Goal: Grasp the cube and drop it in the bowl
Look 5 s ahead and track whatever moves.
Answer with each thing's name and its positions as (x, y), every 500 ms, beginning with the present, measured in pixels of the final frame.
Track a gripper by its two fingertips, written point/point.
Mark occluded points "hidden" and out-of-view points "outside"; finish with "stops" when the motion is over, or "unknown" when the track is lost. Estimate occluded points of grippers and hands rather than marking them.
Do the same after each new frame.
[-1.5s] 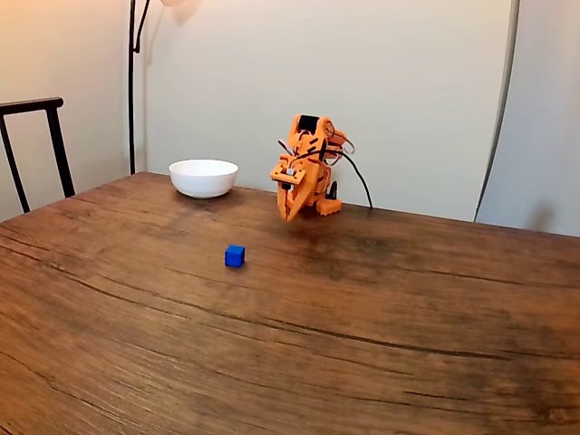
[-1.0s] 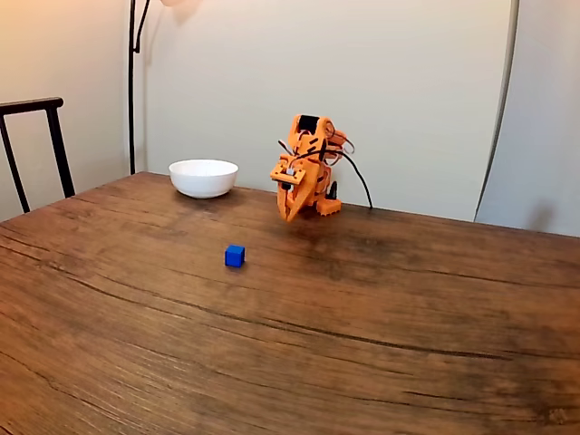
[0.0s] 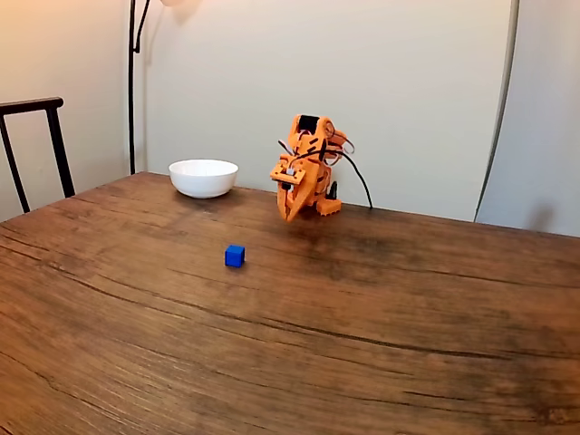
gripper: (283, 213)/(283, 213) (283, 213)/(283, 213) (283, 213)/(283, 213) (283, 213)/(283, 213) (283, 213)/(283, 213) (283, 213)/(283, 213) (283, 213)/(283, 213) (283, 213)/(283, 213) (279, 203)/(279, 203) (273, 150)/(273, 150) (257, 138)/(257, 138)

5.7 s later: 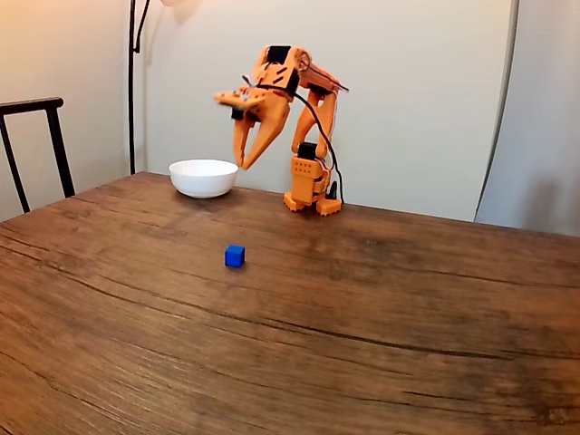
blue cube: (235, 256) (235, 256) (235, 256) (235, 256) (235, 256) (235, 256) (236, 256) (242, 257) (249, 258) (252, 251) (245, 215)
gripper: (234, 155)/(234, 155) (225, 195)/(223, 195) (230, 217)/(199, 208) (238, 244)/(201, 232) (241, 266)/(206, 251) (236, 273)/(213, 263) (238, 276)/(215, 265) (236, 276)/(228, 272) (239, 277)/(231, 273) (254, 267)/(245, 263) (255, 222)/(245, 220)

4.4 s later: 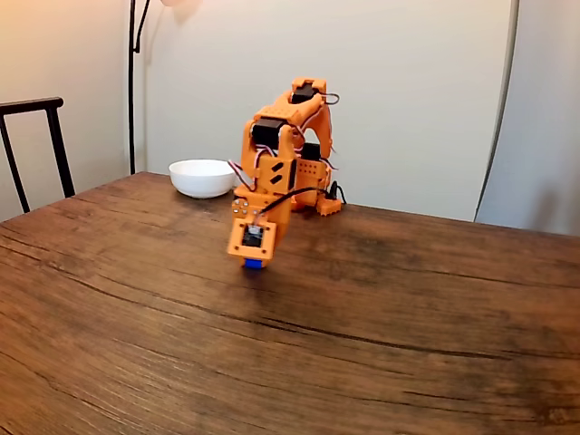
blue cube: (254, 258) (246, 222) (239, 186) (230, 155) (221, 129) (216, 128) (211, 144) hidden hidden hidden hidden
gripper: (254, 274)/(244, 270) (254, 233)/(244, 230) (244, 177)/(233, 176) (211, 132)/(204, 132) (203, 125)/(204, 126) (197, 120)/(203, 123) (190, 137)/(197, 141) (191, 148)/(205, 155) (193, 150)/(203, 153) (198, 132)/(198, 132) (247, 140)/(244, 140)

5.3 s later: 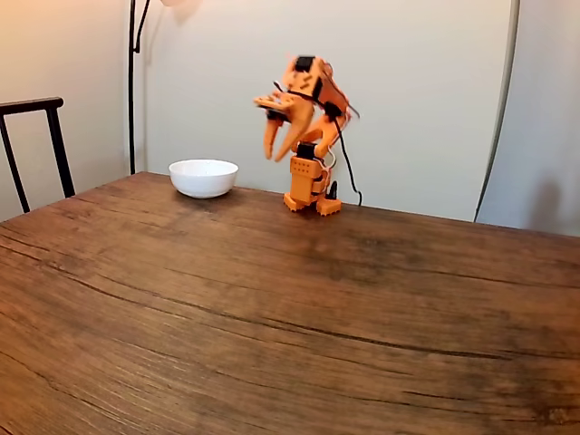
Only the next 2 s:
gripper: (267, 149)/(264, 149) (289, 163)/(286, 164) (289, 199)/(288, 199) (287, 213)/(287, 213) (287, 214)/(287, 214)

